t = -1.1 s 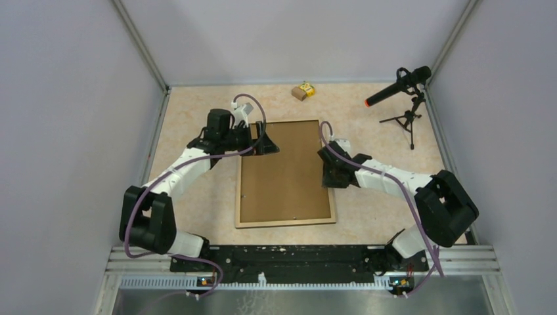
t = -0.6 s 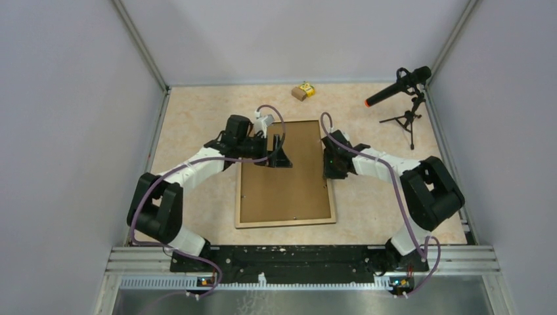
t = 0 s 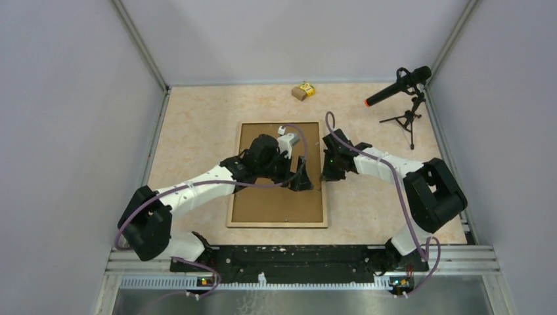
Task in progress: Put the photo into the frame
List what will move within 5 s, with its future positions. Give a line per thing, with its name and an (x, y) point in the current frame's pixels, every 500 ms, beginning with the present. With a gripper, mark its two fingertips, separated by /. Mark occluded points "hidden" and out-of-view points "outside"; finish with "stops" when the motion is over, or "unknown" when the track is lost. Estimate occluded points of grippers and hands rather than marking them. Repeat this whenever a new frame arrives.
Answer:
picture frame with photo: (278, 172) (280, 165) (281, 158) (281, 157) (284, 153) (302, 150) (326, 152) (296, 144) (282, 147) (283, 155) (285, 162)
robot's left gripper: (295, 180)/(313, 187) (304, 205)/(320, 224) (299, 201)/(317, 219) (295, 198)/(302, 208) (296, 195)/(299, 199) (307, 185)/(312, 191) (311, 168)/(316, 173) (249, 144)/(254, 143) (234, 170)/(239, 167) (234, 188)/(239, 184) (232, 205)/(244, 195)
robot's right gripper: (323, 178)/(324, 179) (322, 178)/(322, 178) (320, 178)/(321, 178) (320, 176)/(320, 177) (317, 158)/(327, 163) (357, 112)/(382, 121) (385, 108)/(411, 119) (375, 114)/(402, 124) (318, 148)/(341, 152) (317, 163)/(340, 166) (321, 163)/(344, 166)

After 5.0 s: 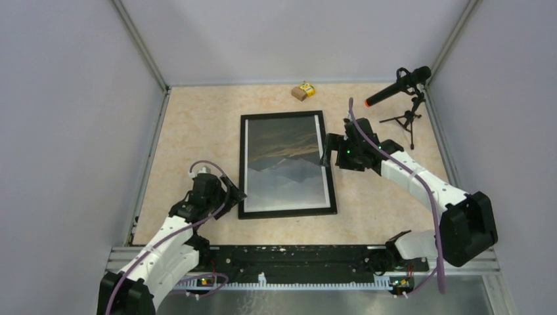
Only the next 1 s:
robot's left gripper: (230, 207)/(245, 195) (221, 162)/(242, 154) (216, 95)/(240, 98)
robot's right gripper: (321, 163)/(344, 166) (342, 143)/(369, 143) (375, 137)/(404, 136)

